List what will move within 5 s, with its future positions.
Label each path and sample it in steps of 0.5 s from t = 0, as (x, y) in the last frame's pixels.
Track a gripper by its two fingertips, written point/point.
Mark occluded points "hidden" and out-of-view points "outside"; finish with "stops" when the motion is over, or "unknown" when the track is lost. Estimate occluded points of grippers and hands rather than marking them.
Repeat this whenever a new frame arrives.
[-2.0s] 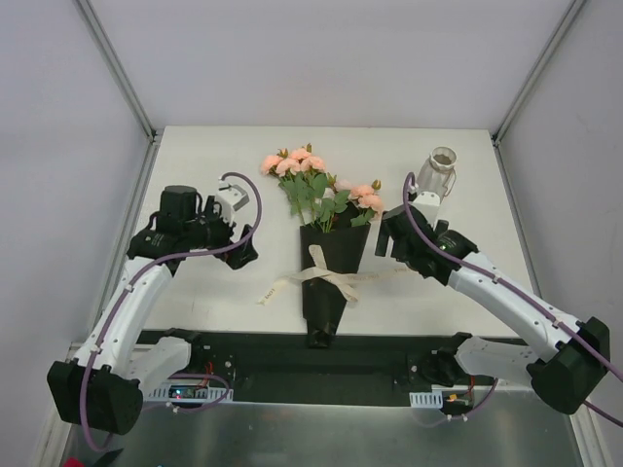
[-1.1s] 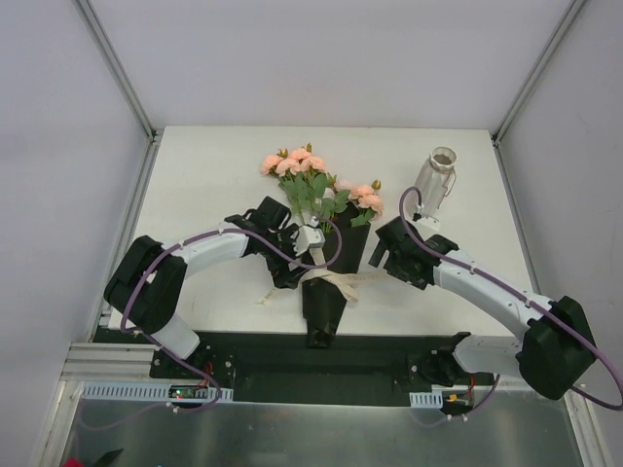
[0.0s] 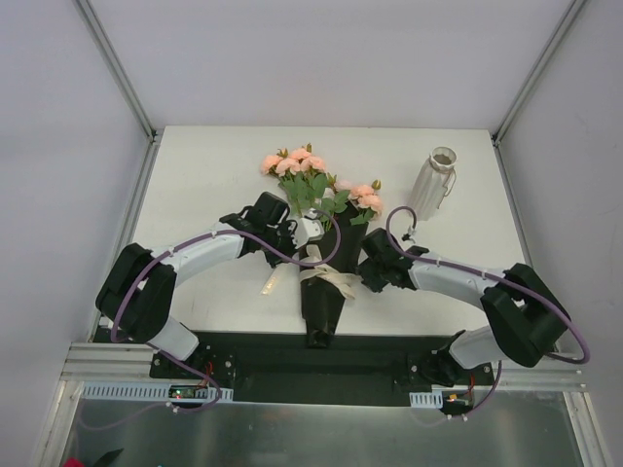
cream ribbon: (325, 275) (322, 267) (320, 263) (314, 266) (313, 267) (316, 267) (316, 268) (319, 270) (326, 273) stops
robot's left gripper: (291, 261)/(291, 261) (265, 240)/(265, 240) (221, 226)/(221, 226) (205, 227)/(205, 227) (206, 235)/(206, 235) (193, 232)/(193, 232) (194, 233)/(194, 233) (187, 233)/(187, 233) (165, 228)/(198, 240) (170, 231)/(203, 242) (175, 240)/(208, 252)
robot's right gripper: (357, 274)/(363, 281) (382, 265)/(382, 265) (387, 258)/(401, 263) (347, 281)/(369, 276) (339, 274)/(344, 273) (378, 252)/(392, 252) (314, 279)/(337, 258) (353, 249)/(379, 237) (381, 261)/(417, 252) (319, 331)/(340, 300) (311, 327)/(327, 298)

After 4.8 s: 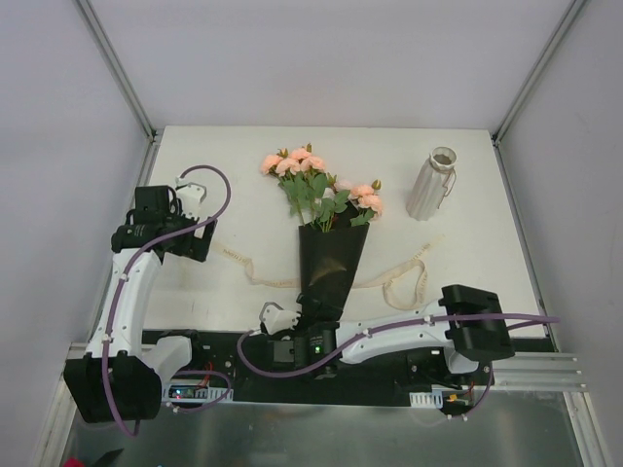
black wrapping paper: (329, 270) (330, 261) (328, 260) (350, 270) (352, 272) (351, 274) (334, 275) (329, 277) stops
robot's left gripper: (175, 239)/(207, 250) (176, 241)/(208, 253) (176, 241)/(209, 252) (177, 226)/(210, 239) (181, 229)/(214, 242) (178, 231)/(211, 244) (163, 225)/(200, 239) (180, 221)/(214, 239) (252, 245)/(271, 257) (280, 261)/(283, 263) (281, 267)/(281, 267)
robot's right gripper: (312, 336)/(327, 305) (312, 314)/(325, 287) (320, 285)/(357, 271) (358, 243)/(399, 250) (370, 261)/(404, 266) (332, 260)/(353, 259) (248, 256)/(268, 248) (282, 215)/(313, 211) (354, 211)/(385, 212) (363, 215)/(391, 217) (365, 212)/(392, 213)

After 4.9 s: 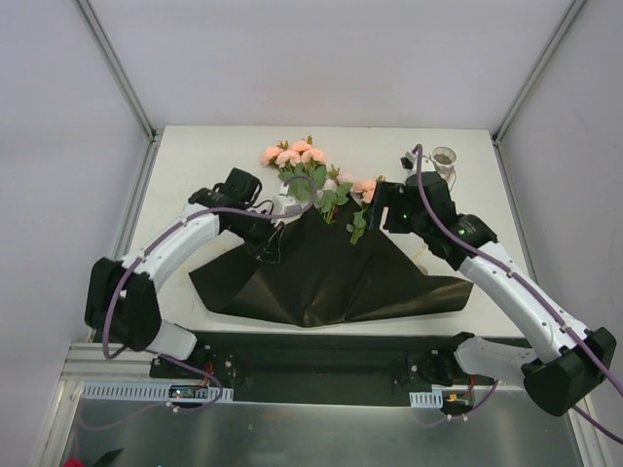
black wrapping paper: (327, 275) (322, 271) (315, 279) (316, 288) (314, 299) (312, 309) (309, 319) (310, 324) stops
peach rose stem with yellow bud: (354, 227) (354, 227) (354, 227) (354, 228) (354, 229) (354, 229) (354, 229) (354, 229) (354, 229) (360, 194) (379, 126)
robot's left gripper: (281, 262)/(281, 262) (265, 320)/(265, 321) (247, 345)/(244, 350) (258, 318)/(232, 350) (271, 289)/(247, 327) (256, 230)/(257, 276) (235, 225)/(255, 252) (221, 248)/(245, 268) (217, 258)/(240, 278) stops
robot's right gripper: (365, 214)/(391, 215) (362, 210)/(388, 210) (354, 244)/(381, 240) (354, 273)/(380, 263) (374, 360)/(399, 344) (355, 289)/(393, 279) (329, 228)/(355, 223) (334, 233)/(356, 233) (342, 239)/(360, 240) (359, 229)/(359, 229) (379, 123)/(379, 123)

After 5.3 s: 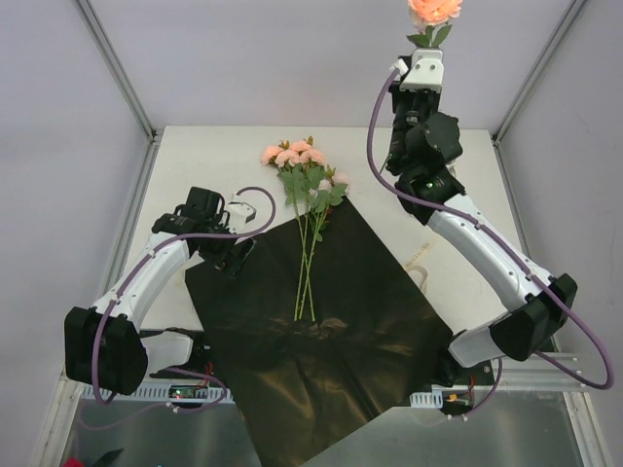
peach rose stem with yellow bud: (419, 63) (479, 48) (481, 68) (479, 94) (478, 120) (477, 127) stops
pale pink rose stem: (321, 219) (321, 219) (321, 219) (321, 219) (321, 219) (321, 219) (321, 219) (326, 205) (383, 138) (484, 40) (487, 55)
robot's right gripper: (422, 65)/(422, 65) (491, 34)/(491, 34) (490, 65)/(490, 65) (443, 104)/(481, 113) (352, 164)/(389, 163) (313, 224)/(339, 222) (310, 234)/(328, 234) (320, 233)/(320, 233) (364, 127)/(365, 127) (475, 43)/(475, 43) (486, 55)/(486, 55)

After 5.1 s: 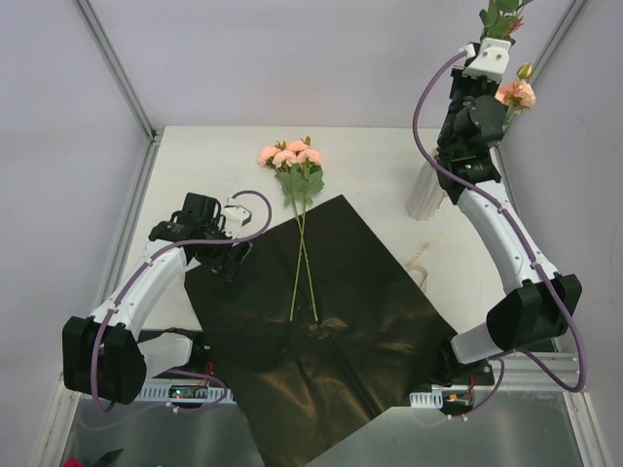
pale pink rose stem: (488, 56) (463, 85) (449, 108) stops
peach rose stem: (305, 196) (305, 196) (305, 196) (305, 196) (305, 196) (305, 196) (308, 191) (311, 187) (365, 66) (472, 27) (485, 42)
peach rose stem: (290, 197) (290, 197) (290, 197) (290, 197) (290, 197) (290, 197) (285, 201) (280, 204) stops
robot's right gripper: (484, 56)/(485, 56) (432, 98)/(466, 104) (364, 131)/(400, 133) (293, 215)/(314, 208) (296, 212)/(311, 209) (303, 211)/(316, 209) (304, 208)/(307, 208) (311, 195)/(311, 195) (357, 72)/(357, 72) (475, 4)/(475, 4) (489, 25)/(489, 25)

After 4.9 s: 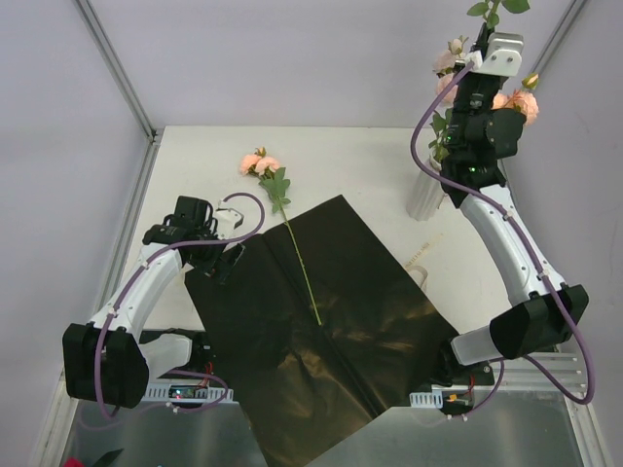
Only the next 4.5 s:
peach rose stem: (486, 41) (483, 51) (434, 85) stops
peach rose stem: (279, 204) (279, 204) (279, 204) (279, 204) (279, 204) (276, 205) (270, 206) (323, 143) (418, 44) (471, 44)
robot's left gripper: (203, 259)/(229, 277) (202, 259)/(229, 277) (201, 253)/(229, 270) (195, 247)/(224, 262) (193, 248)/(222, 264) (192, 251)/(221, 267) (189, 254)/(219, 271) (182, 253)/(213, 268) (183, 252)/(214, 266) (190, 248)/(220, 263)
robot's right gripper: (489, 22)/(489, 22) (492, 37)/(495, 38) (435, 89)/(478, 94) (296, 173)/(324, 158) (281, 232)/(301, 219) (280, 237)/(295, 228) (284, 229)/(284, 229) (284, 175)/(284, 175) (418, 68)/(418, 68) (493, 41)/(493, 41)

